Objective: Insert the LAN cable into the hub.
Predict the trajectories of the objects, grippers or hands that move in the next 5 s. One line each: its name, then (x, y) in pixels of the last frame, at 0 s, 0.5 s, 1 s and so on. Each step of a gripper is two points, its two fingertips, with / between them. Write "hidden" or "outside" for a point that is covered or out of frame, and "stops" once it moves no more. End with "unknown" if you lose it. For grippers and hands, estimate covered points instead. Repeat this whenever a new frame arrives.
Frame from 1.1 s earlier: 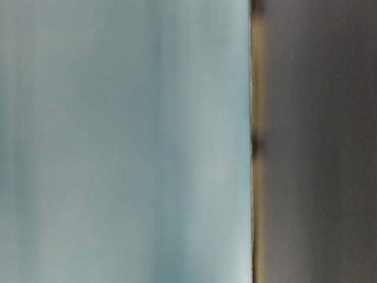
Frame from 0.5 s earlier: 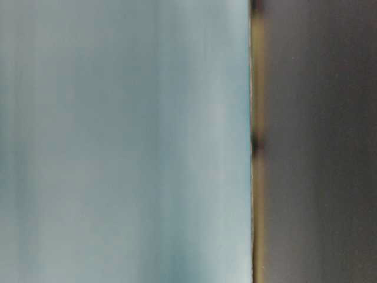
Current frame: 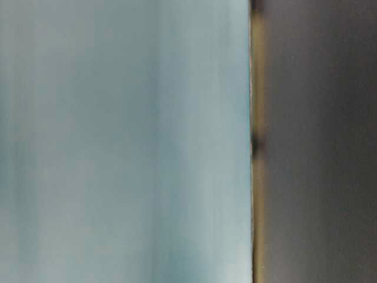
grey hub: hidden hidden hidden hidden hidden (367, 231) (364, 231) (365, 232) (366, 231) (358, 219) (359, 217)
left gripper: outside outside (376, 245)/(376, 259) (376, 240)/(376, 253) (373, 243)/(376, 254) (353, 235)/(376, 238) (349, 234)/(376, 238) (350, 235)/(376, 239) (351, 233)/(376, 237) (342, 219)/(371, 224) (343, 217)/(373, 222)
right gripper: outside outside (267, 35)/(286, 11) (268, 34)/(287, 10) (293, 37)/(311, 13) (359, 61)/(376, 44) (376, 61)/(376, 46) (376, 69)/(376, 57) outside (363, 103)/(375, 104) (362, 108)/(373, 110)

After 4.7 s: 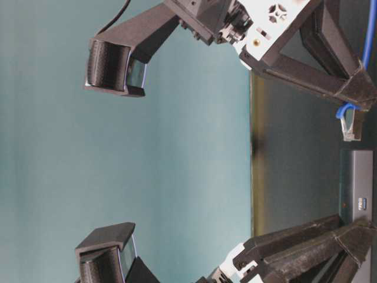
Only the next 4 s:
grey hub: (358, 218) (360, 217) (362, 214) (363, 207) (364, 198) (362, 197) (367, 207) (366, 211) hidden
blue LAN cable: (360, 92) (363, 99) (366, 106) (367, 110) (372, 104) (372, 105) (370, 112) (370, 106) hidden
left gripper: (341, 218)/(371, 224) (344, 216)/(374, 221) (347, 213)/(376, 216) (348, 200)/(376, 202) (352, 182)/(375, 187) (351, 177)/(375, 181) (357, 192)/(376, 196) (356, 196)/(376, 201) (348, 196)/(376, 204)
right gripper: (359, 106)/(371, 108) (365, 110)/(374, 112) (370, 111)/(376, 113) (374, 105)/(376, 107) (376, 99)/(376, 101) (376, 102)/(376, 103) (376, 116)/(376, 117) (372, 123)/(376, 124) (366, 123)/(376, 117)

